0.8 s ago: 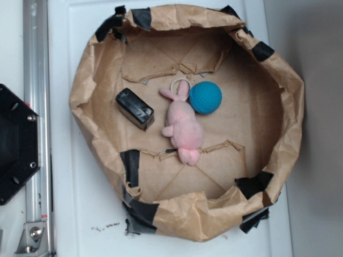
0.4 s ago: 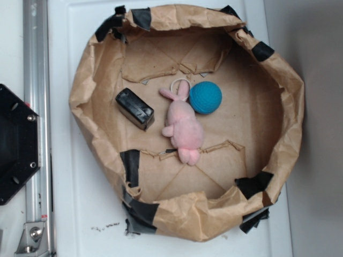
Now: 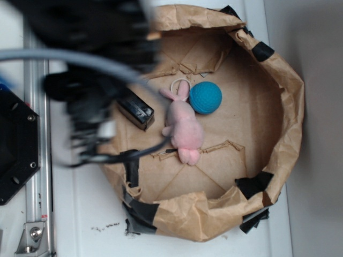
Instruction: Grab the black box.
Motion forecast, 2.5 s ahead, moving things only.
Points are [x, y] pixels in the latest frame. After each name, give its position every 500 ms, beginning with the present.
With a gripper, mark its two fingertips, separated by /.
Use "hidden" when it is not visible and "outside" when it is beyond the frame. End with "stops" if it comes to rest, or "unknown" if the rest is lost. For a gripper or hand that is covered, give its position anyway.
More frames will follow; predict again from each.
robot's right gripper: [107, 48]/[107, 118] [168, 34]/[157, 88] [152, 59]/[141, 107] [142, 89]/[125, 131] [149, 90]/[137, 130] [158, 84]/[152, 114]

